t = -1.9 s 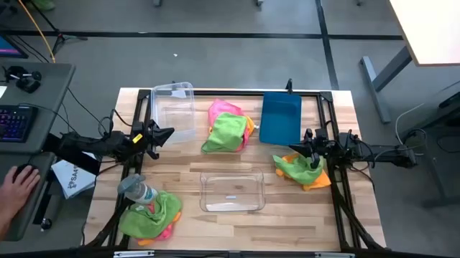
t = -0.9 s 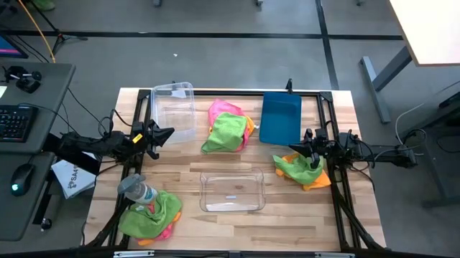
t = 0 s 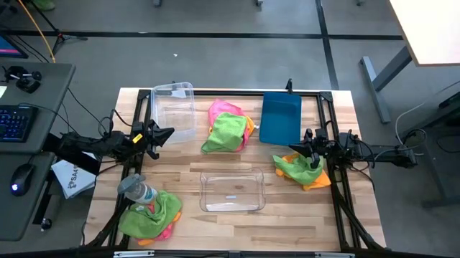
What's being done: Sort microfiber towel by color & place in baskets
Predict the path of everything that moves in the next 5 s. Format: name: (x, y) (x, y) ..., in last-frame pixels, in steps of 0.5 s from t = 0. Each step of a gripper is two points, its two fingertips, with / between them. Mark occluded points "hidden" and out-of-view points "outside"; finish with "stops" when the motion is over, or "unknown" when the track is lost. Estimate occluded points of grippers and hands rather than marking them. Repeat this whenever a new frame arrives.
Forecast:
green microfiber towel: (301, 168) (301, 168) (301, 168) (301, 168) (301, 168) (294, 159) (277, 108) (285, 102) (281, 111) (282, 120) (286, 120)
robot's right gripper: (289, 146)/(289, 146) (290, 141)/(290, 141) (300, 138)/(299, 136) (302, 179)/(304, 169) (297, 182)/(299, 171) (292, 162)/(292, 161) (297, 85)/(297, 85) (274, 90)/(275, 90) (297, 99)/(297, 99) (306, 112)/(306, 112) (310, 109)/(310, 109)

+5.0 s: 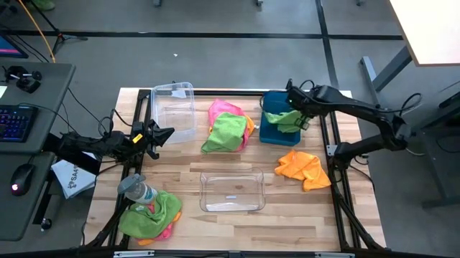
green microfiber towel: (226, 134) (226, 134) (226, 134) (226, 134) (226, 134) (225, 134) (227, 124) (252, 105) (285, 102) (281, 112) (277, 121)
robot's right gripper: (310, 109)/(310, 109) (302, 107)/(302, 107) (276, 112)/(276, 112) (280, 117)/(282, 114) (255, 118)/(259, 109) (238, 146)/(237, 132) (233, 133)/(233, 132) (276, 84)/(276, 84) (283, 102)/(283, 102) (277, 123)/(277, 123) (288, 132)/(290, 129)

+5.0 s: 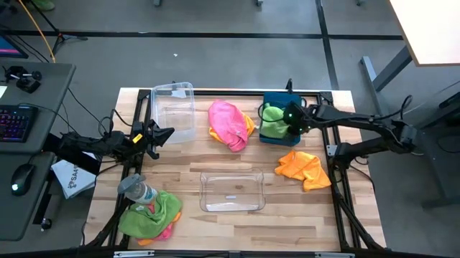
green microfiber towel: (150, 216) (150, 216) (150, 216) (150, 216) (150, 216) (150, 216) (150, 216) (150, 216) (151, 214) (169, 188) (230, 119)
robot's left gripper: (174, 130)/(174, 130) (174, 130)/(174, 130) (174, 130)/(174, 130) (173, 129)/(173, 129) (154, 112)/(154, 112) (196, 134)/(196, 140) (177, 182)/(177, 191) (163, 196)/(162, 206) (163, 202)/(162, 204) (174, 176)/(174, 176) (222, 87)/(222, 87)
robot's right gripper: (288, 132)/(290, 129) (288, 130)/(293, 124) (277, 124)/(283, 116) (247, 122)/(249, 116) (248, 127)/(249, 120) (250, 122)/(251, 115) (256, 131)/(257, 122) (258, 134)/(258, 125) (258, 134)/(258, 125) (257, 134)/(257, 125) (265, 106)/(262, 94)

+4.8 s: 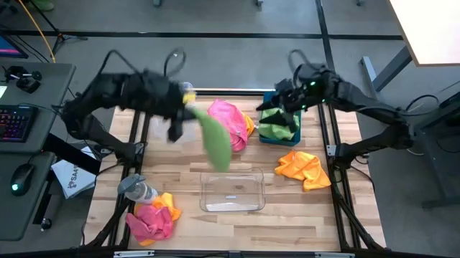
green microfiber towel: (215, 138) (253, 91) (297, 105) (283, 107) (279, 112) (282, 120) (280, 119) (279, 119) (281, 120) stops
robot's left gripper: (200, 116)/(200, 116) (260, 72)/(260, 72) (290, 84)/(290, 84) (269, 86)/(269, 86) (282, 96)/(282, 96) (281, 122)/(281, 123) (270, 115)/(272, 123) (242, 83)/(244, 90) (212, 82)/(214, 88) (182, 71)/(183, 79) (183, 72)/(185, 82)
robot's right gripper: (259, 121)/(257, 110) (278, 86)/(278, 72) (282, 93)/(284, 78) (293, 89)/(299, 76) (295, 81)/(303, 69) (286, 89)/(294, 78) (289, 89)/(298, 79) (286, 113)/(286, 113) (279, 119)/(279, 119) (278, 112)/(278, 112) (291, 130)/(294, 126)

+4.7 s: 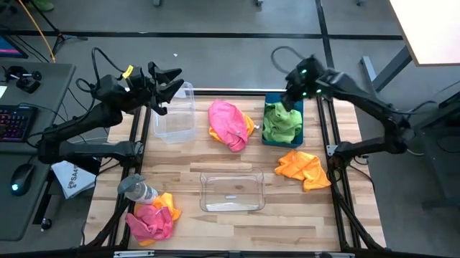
orange microfiber towel: (304, 170) (304, 170) (304, 170) (298, 171) (264, 153) (242, 156) (240, 183) (240, 189) stops
robot's left gripper: (181, 70)/(183, 79) (185, 74)/(187, 83) (184, 74)/(186, 83) (173, 65)/(176, 76) (176, 70)/(176, 80) (184, 91)/(176, 99) (194, 113)/(188, 122) (192, 110)/(190, 120) (188, 178)/(186, 188) (174, 192)/(175, 202) (166, 193)/(166, 202)
robot's right gripper: (280, 97)/(280, 97) (296, 155)/(303, 147) (297, 170)/(308, 162) (299, 170)/(304, 166) (274, 134)/(274, 134) (235, 168)/(235, 167) (236, 184)/(237, 180) (240, 178)/(243, 162) (256, 136)/(265, 122) (264, 136)/(272, 121) (266, 136)/(275, 121)

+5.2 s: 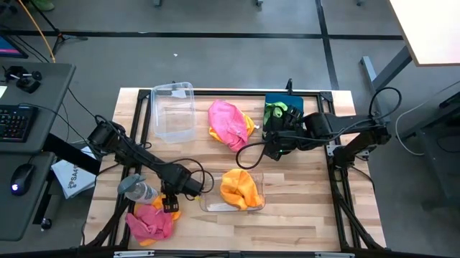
orange microfiber towel: (157, 217) (170, 201) (179, 186) (207, 172) (239, 177) (240, 186) (235, 172) (236, 173) (241, 181) stops
pink microfiber towel: (150, 222) (163, 218) (181, 214) (189, 212) stops
robot's left gripper: (166, 193)/(166, 202) (169, 195)/(169, 195) (165, 180)/(165, 180) (204, 155)/(204, 155) (235, 166)/(235, 166) (237, 162)/(237, 162) (231, 145)/(231, 145) (234, 166)/(234, 166) (236, 194)/(236, 194) (230, 193)/(230, 193) (234, 192)/(234, 194)
robot's right gripper: (267, 136)/(275, 121) (268, 134)/(276, 119) (267, 132)/(276, 117) (279, 123)/(290, 109) (292, 114)/(304, 101) stops

